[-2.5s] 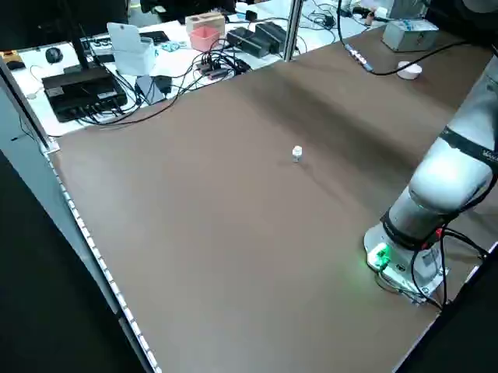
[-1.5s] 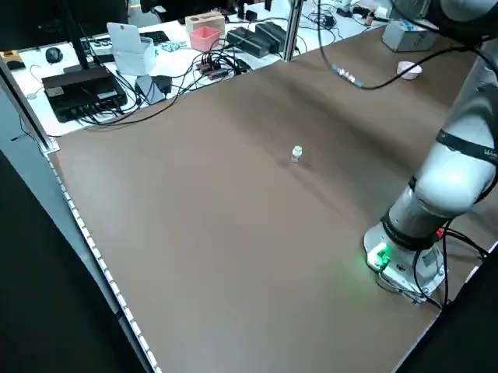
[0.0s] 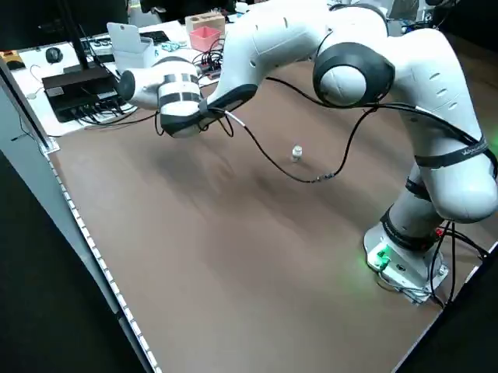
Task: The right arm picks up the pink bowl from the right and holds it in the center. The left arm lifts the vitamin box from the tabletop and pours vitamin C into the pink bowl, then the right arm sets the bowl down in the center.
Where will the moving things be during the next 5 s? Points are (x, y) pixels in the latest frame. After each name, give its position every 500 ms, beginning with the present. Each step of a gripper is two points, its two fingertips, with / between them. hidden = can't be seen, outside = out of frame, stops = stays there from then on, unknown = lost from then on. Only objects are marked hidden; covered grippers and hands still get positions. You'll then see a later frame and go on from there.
left gripper: (235, 88)/(225, 70) (249, 108)/(239, 90) (263, 129)/(253, 111) (278, 141)/(268, 123) (292, 152)/(282, 134) (297, 159)/(288, 142) (299, 162)/(291, 144) (301, 162)/(293, 145) (300, 158)/(295, 148) (301, 147)/(297, 142) (306, 112)/(302, 106)
right gripper: (416, 54)/(433, 58) (416, 61)/(428, 63) (415, 67)/(423, 69) (409, 60)/(415, 62) (402, 51)/(406, 53) (395, 48)/(398, 50) (386, 52)/(389, 54) (376, 58)/(379, 59) (369, 59)/(372, 60) (362, 60)/(366, 61) (362, 60)/(365, 61)

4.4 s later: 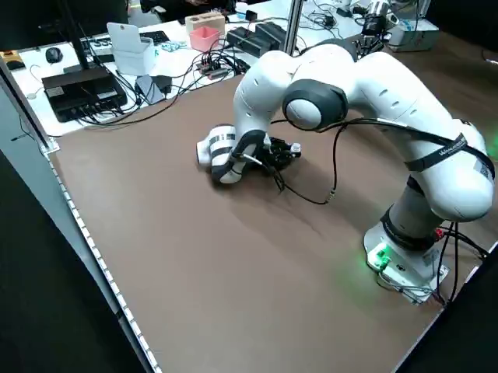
left gripper: (300, 155)/(296, 149) (305, 119)/(301, 113) (311, 83)/(307, 77) (323, 61)/(319, 55) (340, 48)/(336, 43) (358, 35)/(354, 30) (362, 33)/(358, 28) (366, 31)/(362, 26) (369, 30)/(366, 25) (370, 32)/(366, 27) (370, 34)/(367, 29)

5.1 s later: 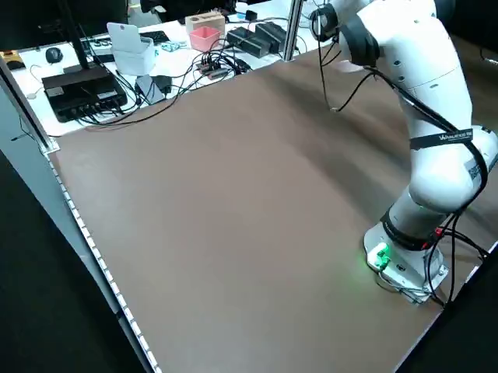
left gripper: (370, 34)/(367, 30) (367, 38)/(363, 33) (363, 38)/(360, 34) (360, 38)/(357, 33) (360, 38)/(357, 33) (360, 38)/(357, 34) (361, 39)/(358, 34) (362, 37)/(358, 33) (362, 36)/(358, 31) (360, 36)/(357, 31) (329, 56)/(325, 51)

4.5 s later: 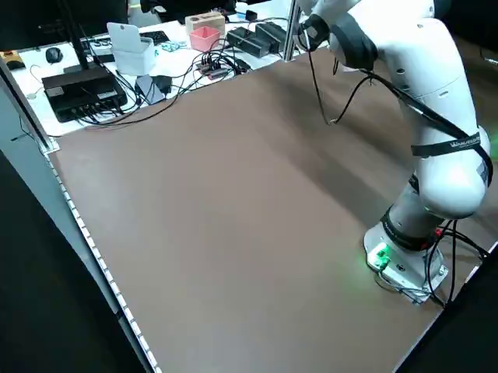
left gripper: (363, 34)/(359, 30) (331, 55)/(328, 50) (300, 76)/(296, 70) (284, 98)/(280, 92) (277, 121)/(273, 116) (276, 131)/(271, 124) (278, 133)/(270, 121) (280, 134)/(270, 119) (280, 117)/(270, 101) (281, 90)/(271, 75) (282, 73)/(270, 59)
right gripper: (362, 60)/(365, 61) (362, 61)/(365, 63) (361, 62)/(364, 64) (358, 69)/(362, 71) (354, 80)/(357, 81) (352, 85)/(357, 87) (350, 86)/(358, 88) (349, 87)/(360, 90) (354, 78)/(367, 81) (363, 63)/(378, 67) outside

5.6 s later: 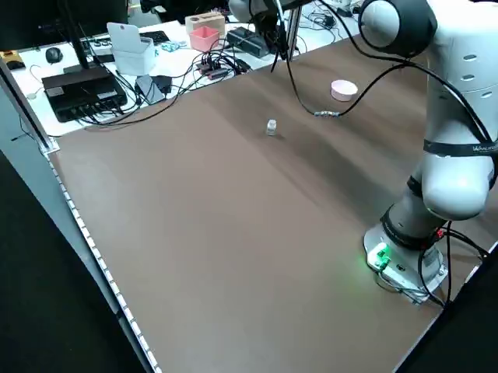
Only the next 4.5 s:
left gripper: (285, 58)/(268, 47) (292, 39)/(269, 36) (299, 22)/(269, 27) outside outside outside outside outside outside outside

